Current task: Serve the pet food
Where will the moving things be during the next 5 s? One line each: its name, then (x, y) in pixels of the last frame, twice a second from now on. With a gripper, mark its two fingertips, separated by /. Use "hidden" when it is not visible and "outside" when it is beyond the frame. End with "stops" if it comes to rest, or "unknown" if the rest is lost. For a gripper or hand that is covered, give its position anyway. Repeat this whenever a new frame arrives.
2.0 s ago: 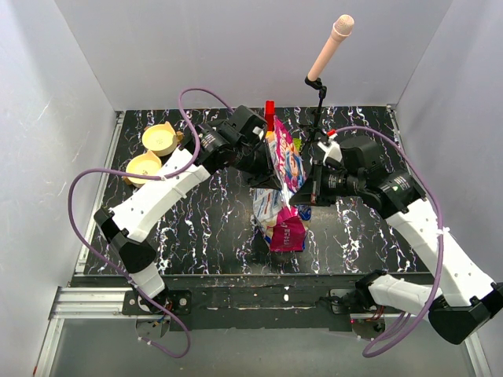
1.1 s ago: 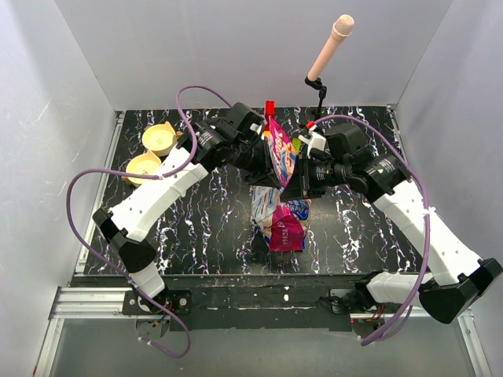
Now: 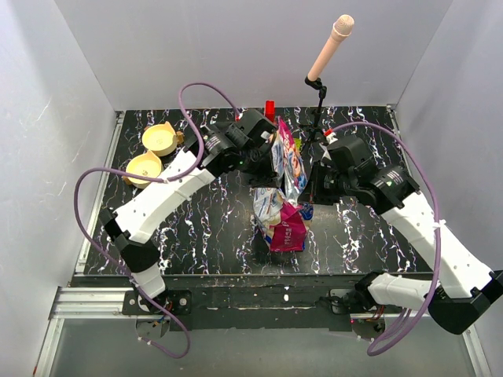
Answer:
pink and blue pet food bag: (283, 196) (283, 196) (283, 196) (284, 192) (284, 192) (286, 190) (287, 188) (286, 189) (288, 189) (290, 188) (292, 188)
robot's left gripper: (276, 185)/(277, 184) (277, 186)/(279, 186) (279, 185)/(280, 185) (269, 182)/(270, 182) (264, 171)/(296, 166) (265, 163)/(278, 162) (264, 159)/(266, 159) (273, 164)/(275, 164) (278, 162)/(279, 162) stops
robot's right gripper: (299, 198)/(302, 199) (284, 189)/(295, 188) (279, 171)/(291, 171) (307, 162)/(310, 162) (300, 161)/(303, 161) (303, 160)/(306, 160) (320, 158)/(324, 158) (306, 162)/(322, 164) (314, 168)/(330, 173) (309, 167)/(334, 179) (322, 172)/(329, 176)

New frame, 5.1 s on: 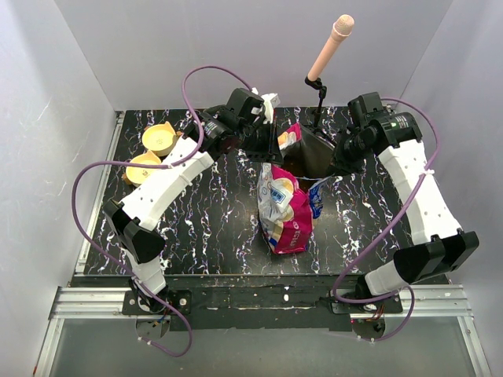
pink and blue pet food bag: (293, 188) (329, 187) (338, 192) (329, 200) (323, 207) (322, 211) (322, 213) (325, 209) stops
clear plastic scoop: hidden hidden hidden hidden (244, 132) (244, 132) (238, 132) (226, 187) (223, 192) stops
robot's left gripper: (283, 162)/(284, 162) (286, 155)/(306, 155) (232, 152)/(255, 147) (232, 166)/(249, 151) (234, 158)/(246, 147) (239, 145)/(246, 138) (236, 144)/(241, 141) (218, 196)/(225, 197) (215, 205)/(234, 206) (212, 205)/(228, 202) (212, 207)/(224, 203)
robot's right gripper: (327, 173)/(330, 175) (358, 157)/(362, 158) (329, 177)/(332, 177) (321, 184)/(325, 184) (322, 191)/(325, 191) (326, 194)/(329, 194) (328, 195)/(331, 195) (336, 183)/(339, 183) (334, 185)/(337, 185) (332, 185)/(336, 185) (330, 187)/(333, 187)

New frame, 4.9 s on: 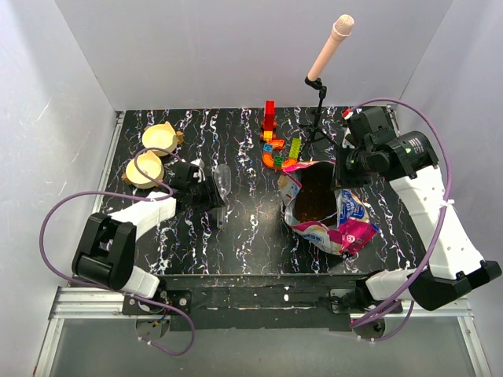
clear plastic scoop: (222, 191) (222, 192) (229, 193) (223, 195) (223, 193) (224, 191) (228, 192) (229, 192) (233, 188) (238, 180) (259, 179)
robot's left gripper: (212, 208)/(224, 204) (220, 205)/(227, 202) (224, 204)/(233, 203) (216, 208)/(231, 208) (224, 209)/(232, 209) (223, 210)/(233, 210) (226, 209)/(240, 209) (231, 208)/(243, 207) (237, 203)/(243, 203) (237, 190)/(243, 189) (251, 192)/(256, 190)
robot's right gripper: (330, 186)/(334, 186) (329, 188)/(333, 188) (328, 188)/(332, 188) (327, 189)/(330, 189) (323, 192)/(326, 192) (322, 194)/(325, 194) (322, 195)/(325, 195) (321, 197)/(323, 197) (321, 198)/(324, 198) (331, 183)/(334, 184) (330, 170)/(333, 170)

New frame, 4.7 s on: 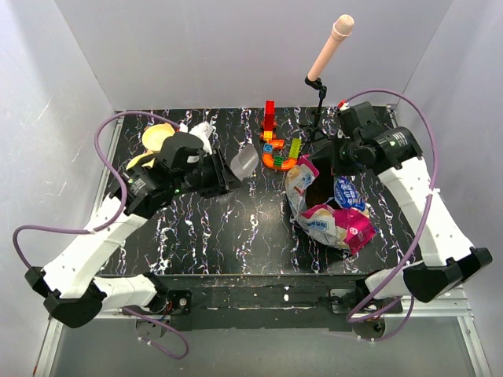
pink and blue pet food bag: (327, 203) (327, 203) (318, 204) (300, 209) (304, 212) (308, 211) (305, 216) (304, 213) (312, 209) (315, 211) (317, 213)
clear plastic scoop: (239, 167) (276, 188) (284, 198) (279, 195) (290, 202) (289, 196) (284, 195) (293, 190) (296, 189) (292, 193) (286, 168)
robot's left gripper: (237, 187)/(243, 185) (264, 201)/(269, 197) (275, 206)/(281, 201) (266, 208)/(272, 203) (288, 218)/(294, 214) (287, 214)/(290, 211) (276, 212)/(279, 209) (289, 205)/(294, 202) (287, 205)/(292, 203) (272, 213)/(275, 211) (273, 208)/(273, 206)
robot's right gripper: (332, 171)/(335, 171) (326, 171)/(329, 171) (320, 172)/(324, 172) (303, 177)/(307, 177) (299, 182)/(302, 182) (314, 184)/(317, 184) (317, 189)/(320, 189) (329, 182)/(333, 182) (332, 169)/(335, 169) (335, 174)/(338, 174) (336, 174)/(339, 174)

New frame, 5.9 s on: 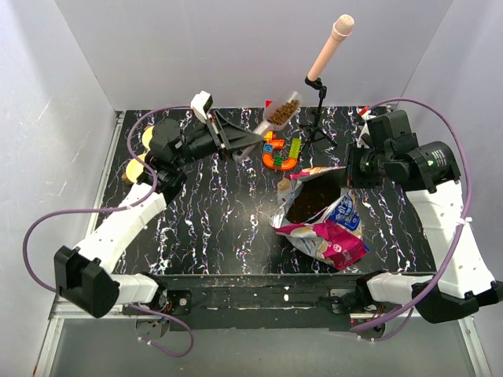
pink and blue pet food bag: (321, 218) (322, 222) (322, 224) (322, 224) (321, 224) (321, 224) (321, 224) (322, 224) (323, 223) (322, 210) (321, 201)
clear plastic scoop: (274, 120) (199, 99) (166, 122) (159, 140) (154, 147) (148, 141) (148, 136) (156, 129) (177, 127) (240, 162) (281, 195)
robot's left gripper: (262, 140)/(262, 137) (204, 109)/(203, 105) (166, 134)/(165, 130) (161, 148)/(160, 143) (159, 148)/(158, 143) (153, 140)/(151, 134) (154, 135)/(153, 129) (155, 135)/(153, 129) (185, 129)/(185, 121) (236, 174)/(239, 168) (257, 211)/(260, 206)
robot's right gripper: (340, 183)/(343, 183) (341, 188)/(344, 188) (342, 191)/(346, 191) (340, 192)/(343, 192) (340, 192)/(344, 192) (341, 192)/(344, 192) (341, 192)/(344, 192) (341, 192)/(344, 192) (340, 188)/(343, 188) (340, 176)/(344, 176) (332, 164)/(336, 164)

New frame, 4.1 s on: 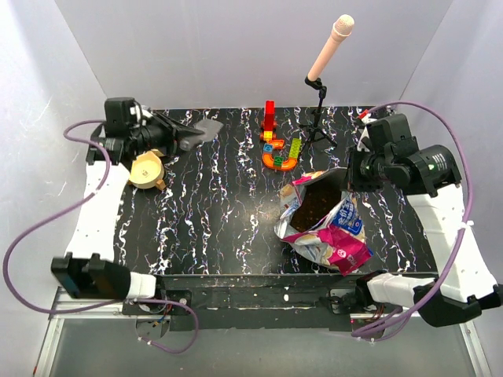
pink and blue pet food bag: (323, 221) (321, 207) (321, 200) (305, 212) (304, 219) (310, 222) (302, 222) (295, 219) (299, 201) (303, 201) (306, 204)
clear plastic scoop: (200, 134) (254, 172) (289, 202) (289, 185) (299, 191) (307, 191) (294, 192) (291, 188) (294, 171) (292, 169) (295, 163)
robot's left gripper: (202, 140)/(203, 133) (240, 183)/(243, 178) (269, 209)/(274, 203) (281, 196)/(287, 191) (288, 214)/(294, 209) (308, 215)/(312, 212) (293, 212)/(296, 209) (288, 206)/(293, 201) (299, 187)/(304, 182) (291, 188)/(295, 184) (289, 185)/(292, 182)
robot's right gripper: (340, 186)/(344, 186) (338, 170)/(341, 170) (332, 165)/(335, 165) (324, 181)/(327, 181) (318, 187)/(321, 187) (324, 189)/(327, 189) (328, 187)/(331, 187) (325, 186)/(328, 186) (322, 174)/(325, 174) (331, 177)/(334, 176) (334, 178)/(337, 177)

